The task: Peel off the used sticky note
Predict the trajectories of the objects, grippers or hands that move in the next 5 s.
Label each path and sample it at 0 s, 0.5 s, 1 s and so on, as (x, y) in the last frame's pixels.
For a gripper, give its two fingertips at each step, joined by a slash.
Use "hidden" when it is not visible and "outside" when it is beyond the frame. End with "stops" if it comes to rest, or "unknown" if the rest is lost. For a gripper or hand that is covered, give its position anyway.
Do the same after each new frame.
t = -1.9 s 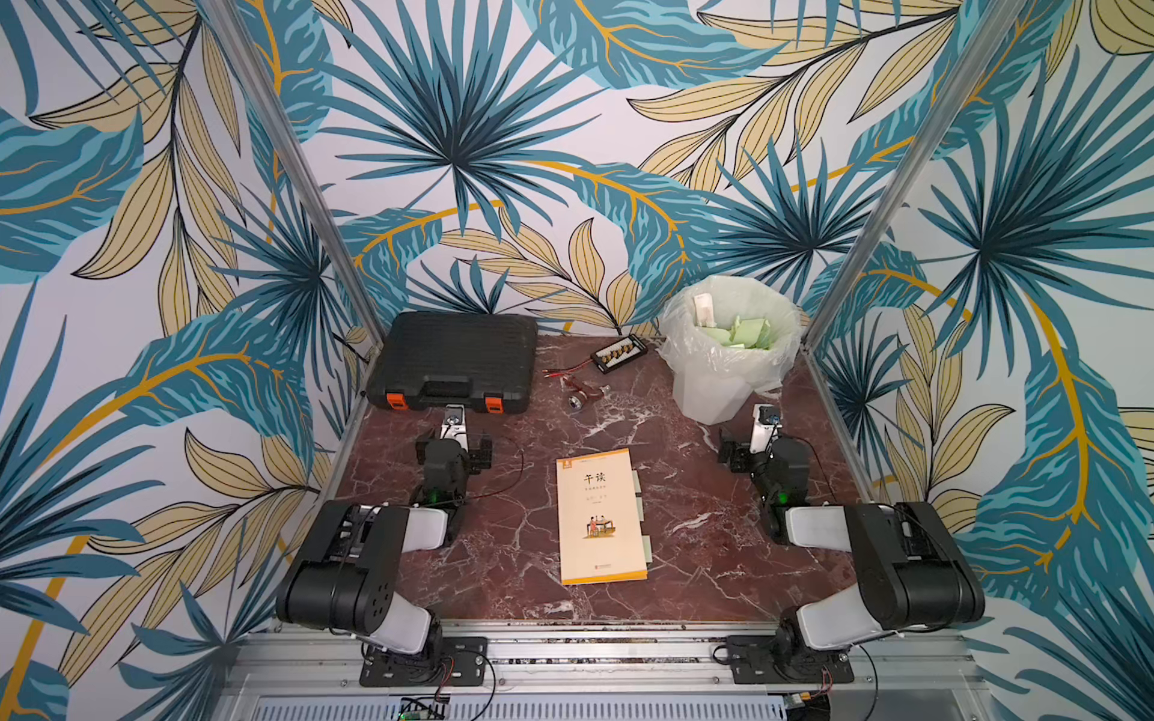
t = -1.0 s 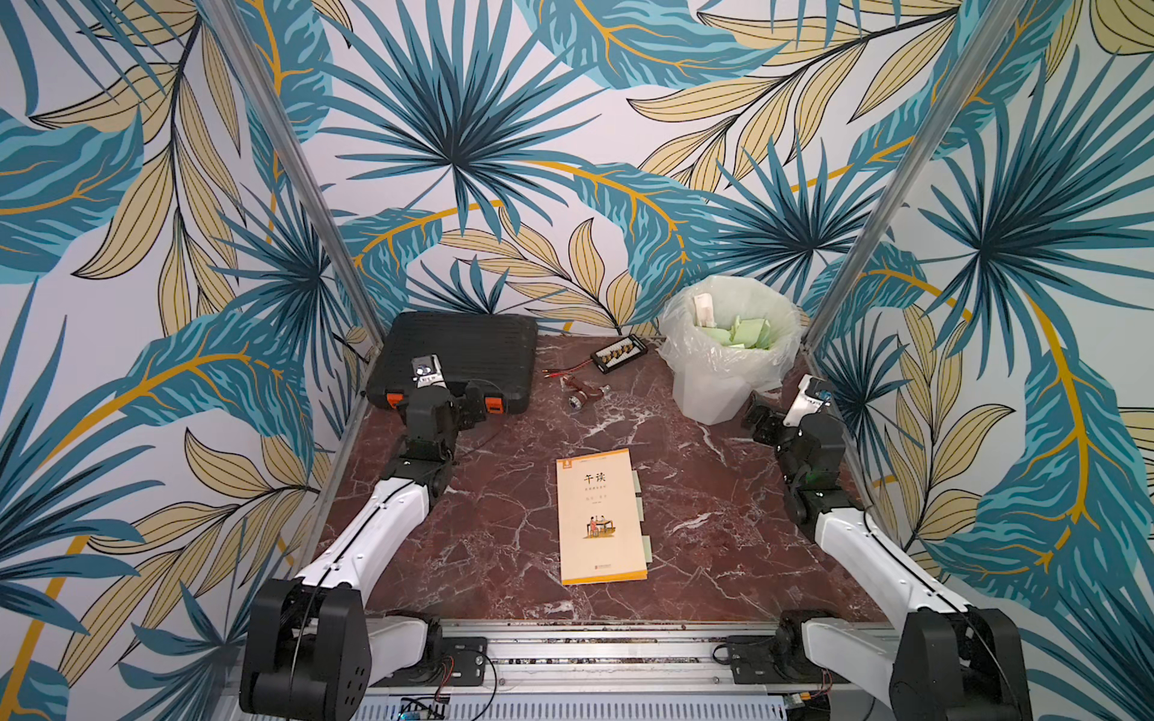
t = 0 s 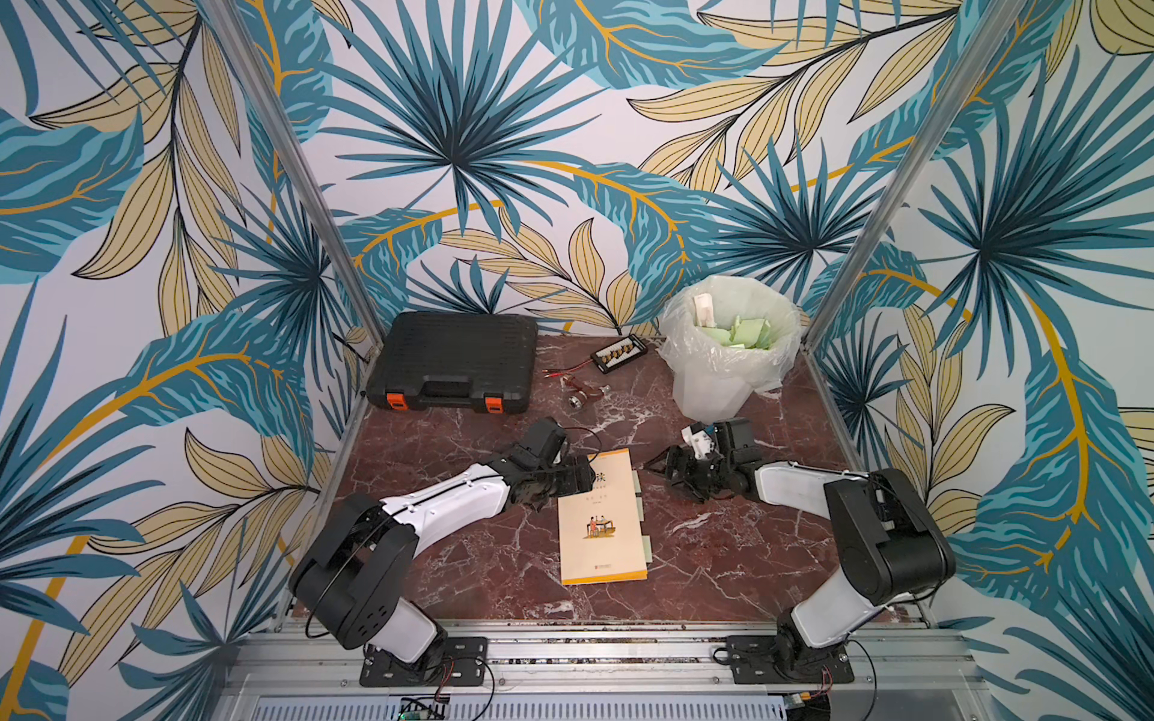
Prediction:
robot's left gripper: (559, 484)/(594, 476) (578, 496)/(606, 492) (578, 496)/(605, 492) (578, 496)/(605, 493) (578, 496)/(605, 493) (578, 496)/(605, 493) (578, 496)/(605, 493) (578, 496)/(605, 493) (578, 496)/(606, 493) (577, 494)/(617, 490) (562, 494)/(604, 490)
robot's right gripper: (647, 465)/(668, 482) (634, 461)/(649, 476) (631, 465)/(641, 477) (631, 467)/(640, 480) (635, 477)/(644, 492) (636, 472)/(644, 487) (635, 465)/(644, 479) (631, 472)/(643, 483) (629, 471)/(636, 482) stops

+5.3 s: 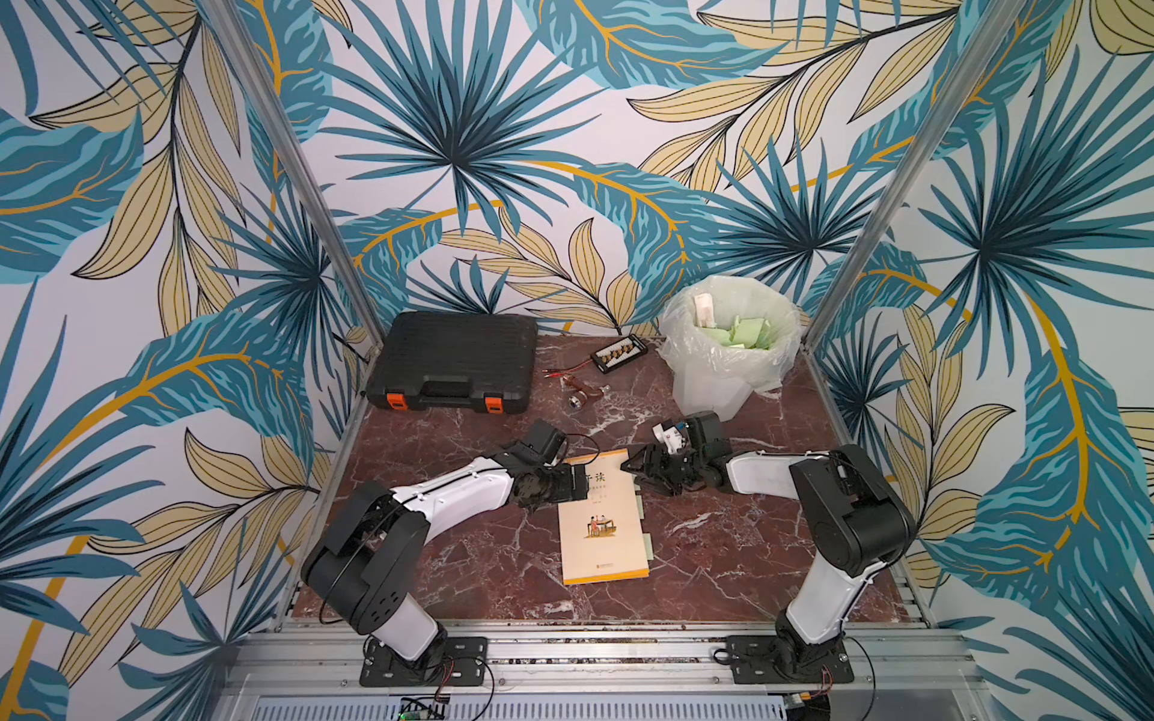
cream and orange book: (602, 516) (602, 516) (600, 516) (604, 511) (604, 510) (604, 509) (604, 508) (600, 509) (590, 511) (573, 508) (561, 499)
green sticky note: (624, 481) (624, 481) (624, 481) (633, 484) (635, 485) (635, 485) (635, 485) hidden hidden (602, 481) (601, 470)
robot's left gripper: (546, 494)/(588, 488) (548, 499)/(589, 493) (559, 493)/(598, 488) (571, 485)/(608, 483) (569, 489)/(607, 487) (582, 470)/(623, 478) (597, 477)/(639, 504) (597, 477)/(634, 504) (603, 488)/(609, 492) (560, 474)/(561, 475) (517, 467)/(518, 467)
robot's right gripper: (624, 466)/(637, 478) (619, 468)/(633, 479) (615, 461)/(629, 472) (615, 461)/(626, 472) (619, 460)/(623, 464) (614, 461)/(615, 462) (613, 459)/(614, 460) (612, 460)/(613, 461) (609, 457)/(613, 463) (619, 439)/(626, 450) (611, 469)/(619, 476)

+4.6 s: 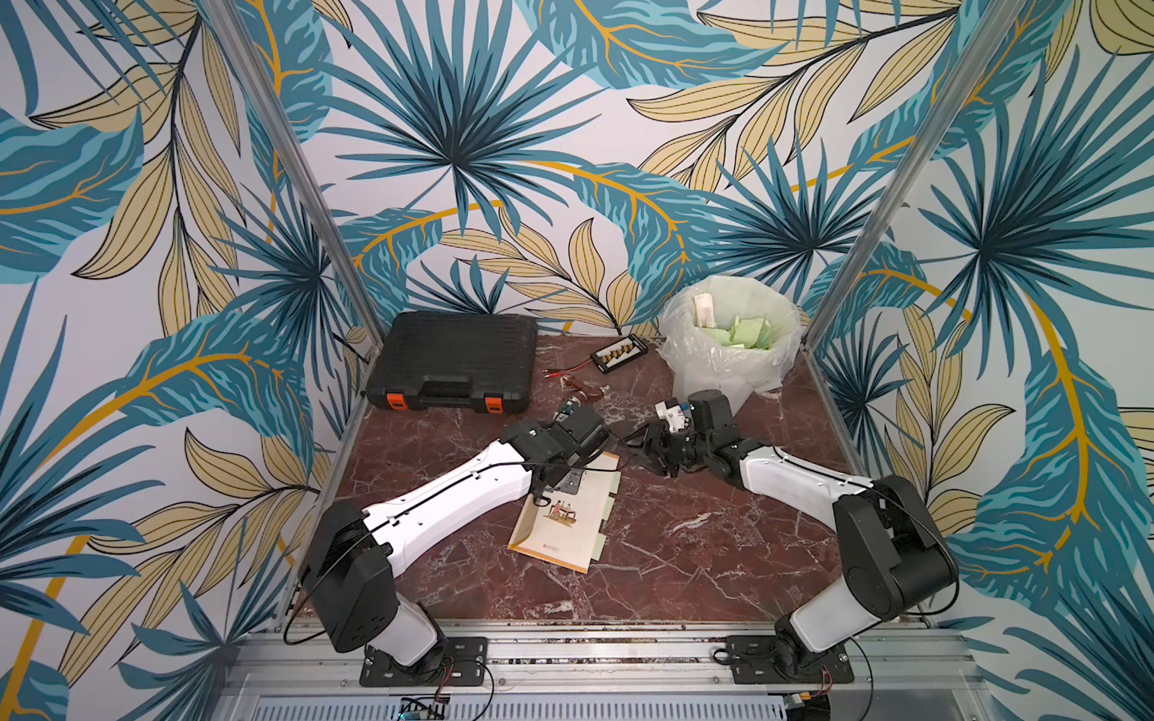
cream and orange book: (568, 507) (559, 496) (553, 489) (560, 491) (563, 492) (568, 492) (585, 491) stops
green sticky note: (602, 481) (600, 465) (600, 452) (612, 456) (618, 458) (624, 458) stops
robot's left gripper: (552, 469)/(553, 469) (501, 472)/(502, 472) (476, 498)/(477, 498) (494, 498)/(495, 498) (495, 497)/(496, 497) (496, 495)/(498, 496) (506, 465)/(544, 471) (554, 463)/(594, 471) (549, 462)/(587, 469) stops
robot's right gripper: (619, 443)/(627, 454) (610, 470)/(618, 478) (608, 470)/(616, 477) (615, 469)/(624, 475) (615, 472)/(624, 476) (594, 477)/(603, 480) (603, 463)/(615, 468) (649, 448)/(663, 456) (639, 451)/(651, 458) (636, 448)/(644, 455) (636, 447)/(641, 453)

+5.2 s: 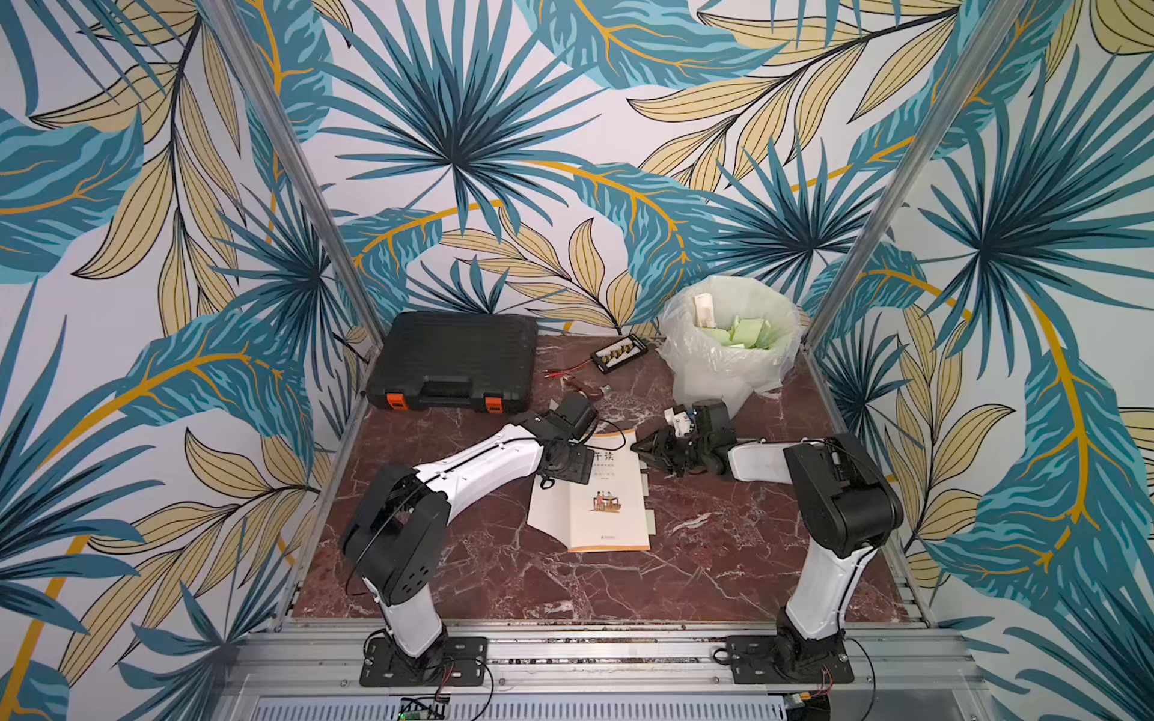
robot's left gripper: (546, 463)/(583, 471) (545, 464)/(583, 472) (564, 448)/(606, 462) (557, 456)/(600, 471) (553, 470)/(566, 475) (529, 473)/(537, 475) (515, 482)/(524, 483) (503, 498)/(524, 501) (527, 464)/(563, 451) (602, 426)/(635, 415) (666, 458)/(705, 463)
robot's right gripper: (635, 446)/(640, 452) (630, 448)/(632, 451) (606, 431)/(608, 433) (576, 427)/(578, 429) (570, 426)/(574, 430) (603, 422)/(609, 427) (603, 452)/(609, 457) (598, 456)/(599, 457) (601, 462)/(601, 462) (599, 461)/(599, 461) (591, 457)/(592, 457)

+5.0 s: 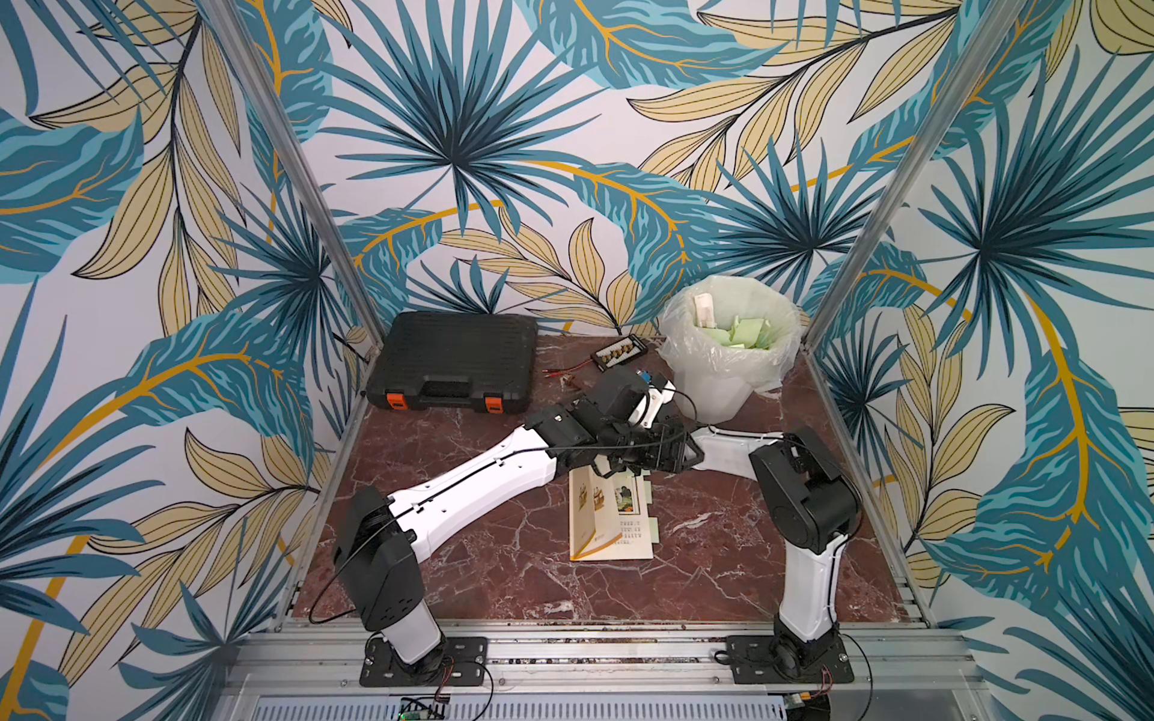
cream and orange book: (609, 497) (609, 497) (606, 496) (577, 494) (572, 495) (577, 492) (579, 492) (582, 492) (600, 492) stops
green sticky note: hidden hidden hidden hidden (593, 461) (633, 400) (701, 292) (730, 314) (743, 328) (768, 436) (806, 503)
robot's left gripper: (665, 454)/(704, 458) (652, 494)/(684, 502) (628, 486)/(659, 497) (548, 513)/(574, 520) (550, 515)/(565, 514) (555, 510)/(566, 509) (557, 509)/(568, 508) (561, 511)/(572, 511) (597, 465)/(612, 465) (596, 472)/(610, 471) (596, 475)/(609, 473)
robot's right gripper: (591, 457)/(591, 457) (590, 455)/(590, 455) (591, 454)/(591, 454) (592, 446)/(592, 446) (595, 452)/(595, 452) (637, 397)/(637, 397) (704, 292)/(704, 292) (727, 306)/(745, 313) (737, 312)/(765, 321) (716, 365)/(741, 374) (704, 360)/(724, 371)

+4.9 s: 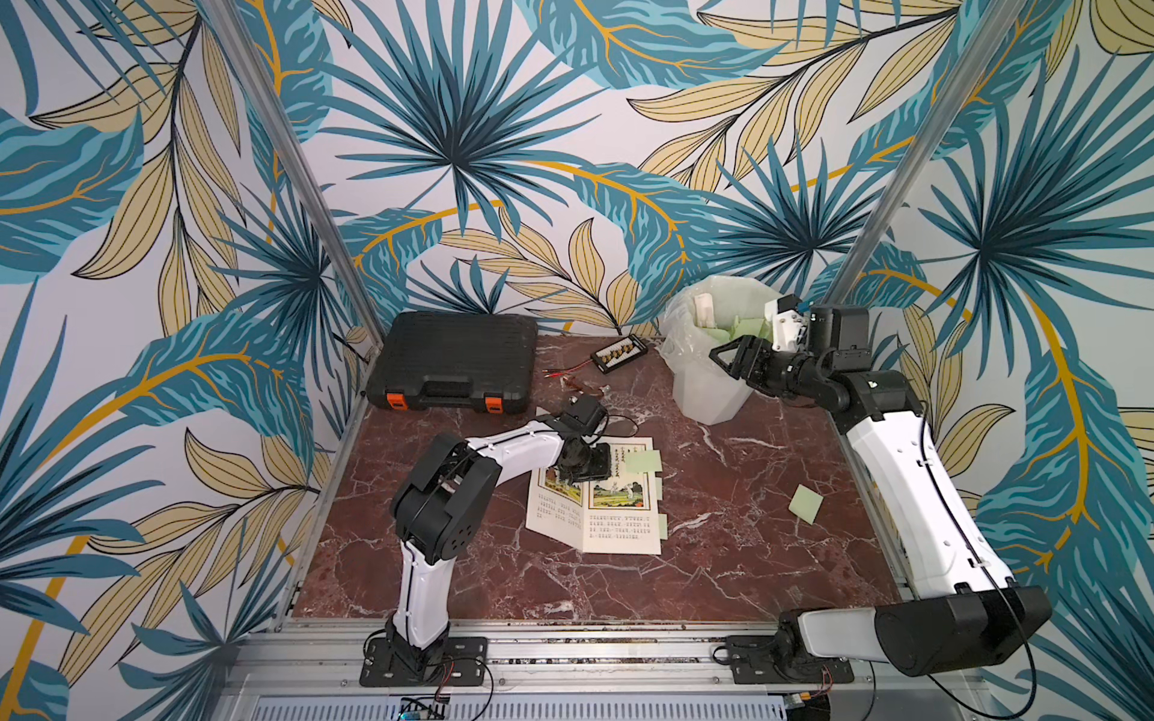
green sticky note: (642, 461) (642, 461) (642, 461) (642, 461) (642, 458) (646, 450) (660, 416) (682, 330) (719, 280) (741, 314) (747, 330)
robot's right gripper: (709, 354)/(730, 364) (665, 446)/(683, 458) (651, 459)/(666, 470) (651, 455)/(659, 462) (653, 455)/(653, 455) (657, 444)/(657, 444) (666, 421)/(666, 421) (689, 315)/(689, 315) (724, 275)/(724, 275) (734, 293)/(753, 299) (731, 296)/(757, 303)

